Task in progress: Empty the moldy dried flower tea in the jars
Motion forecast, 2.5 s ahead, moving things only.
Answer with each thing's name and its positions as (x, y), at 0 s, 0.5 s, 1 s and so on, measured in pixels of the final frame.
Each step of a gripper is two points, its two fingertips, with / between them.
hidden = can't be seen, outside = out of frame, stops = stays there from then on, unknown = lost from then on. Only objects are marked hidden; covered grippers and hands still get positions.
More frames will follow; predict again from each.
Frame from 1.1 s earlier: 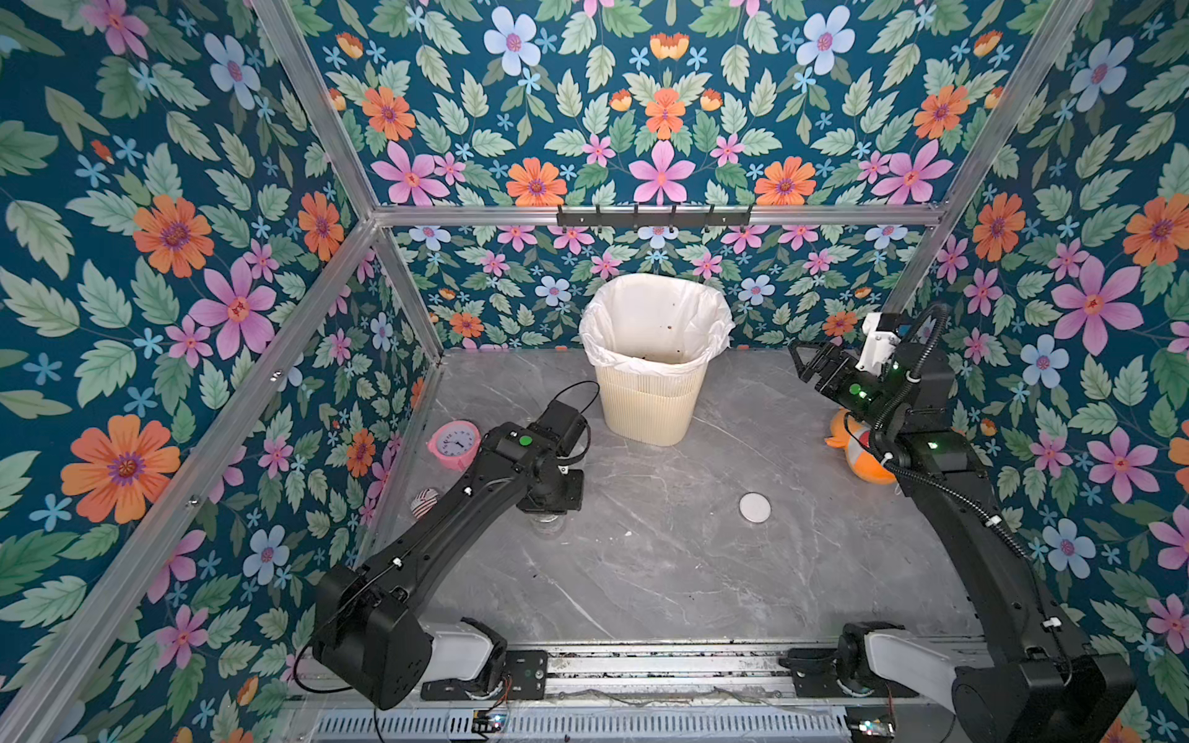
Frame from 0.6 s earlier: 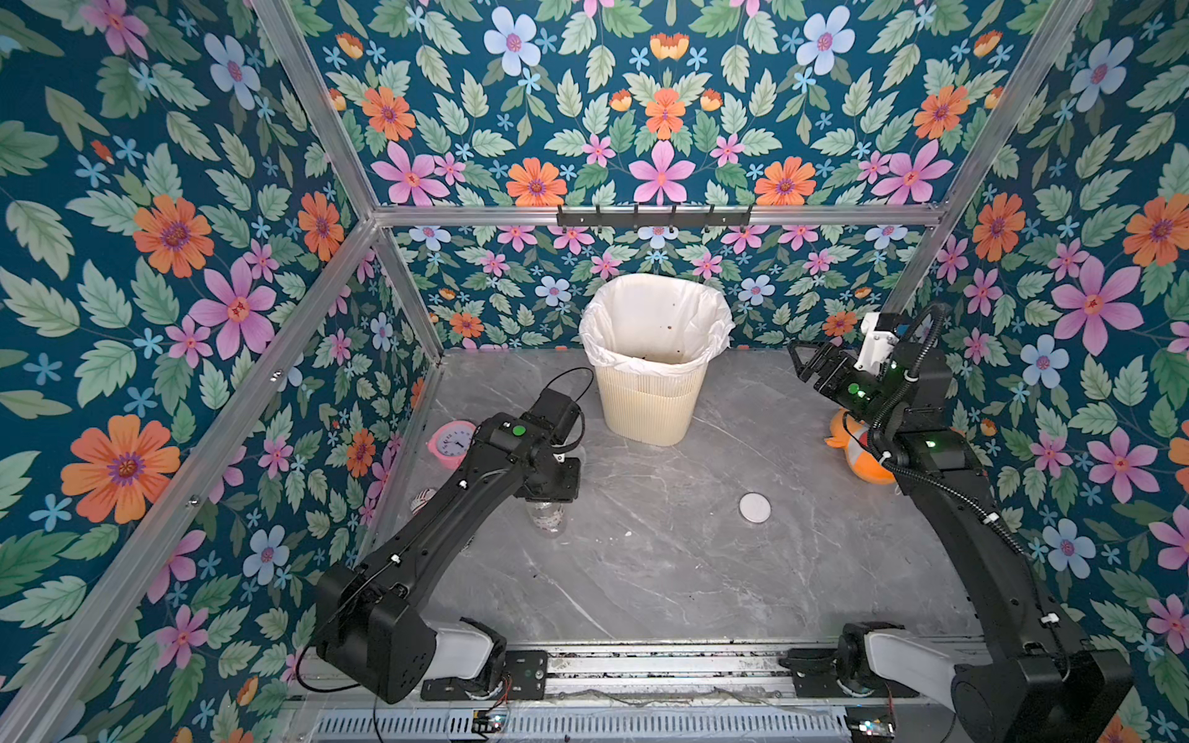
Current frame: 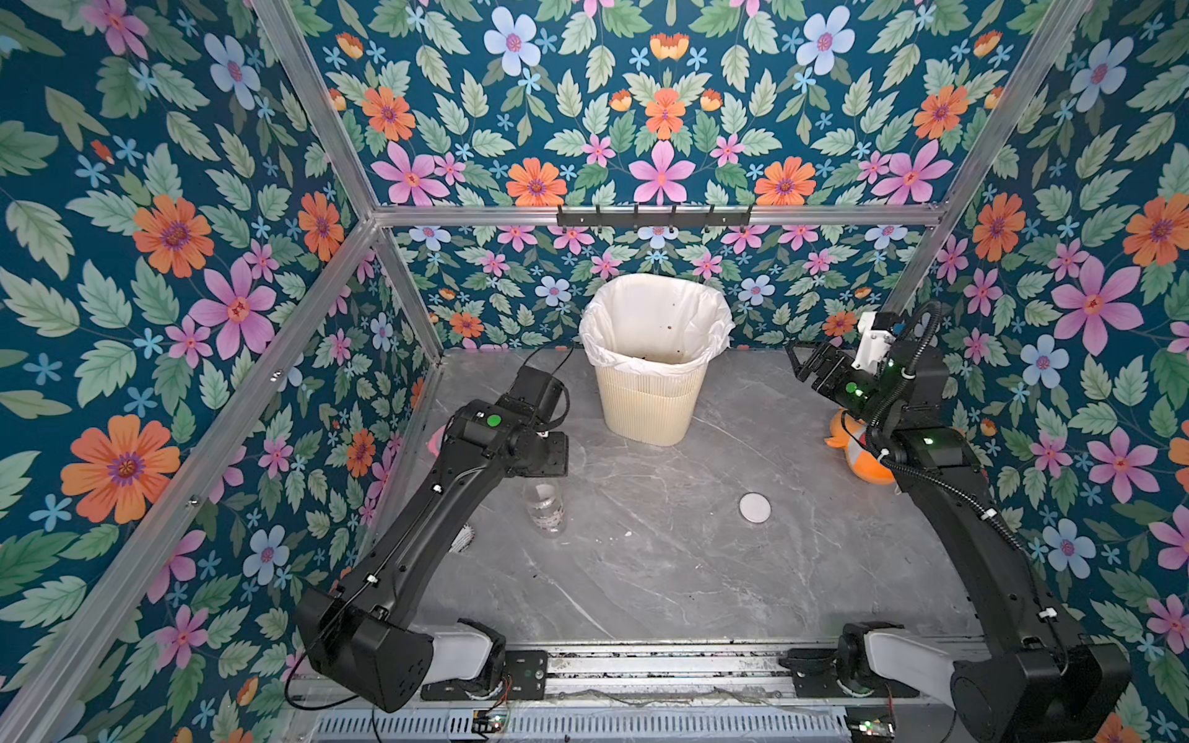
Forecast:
robot's left gripper: (526, 464)/(560, 464) (458, 445)/(512, 436) (435, 507)/(482, 485) (453, 464)/(499, 450) stops
robot's right gripper: (788, 344)/(817, 362) (783, 405)/(827, 414) (787, 447)/(833, 451) (774, 442)/(818, 441) (794, 459)/(841, 462) (796, 452)/(841, 459)

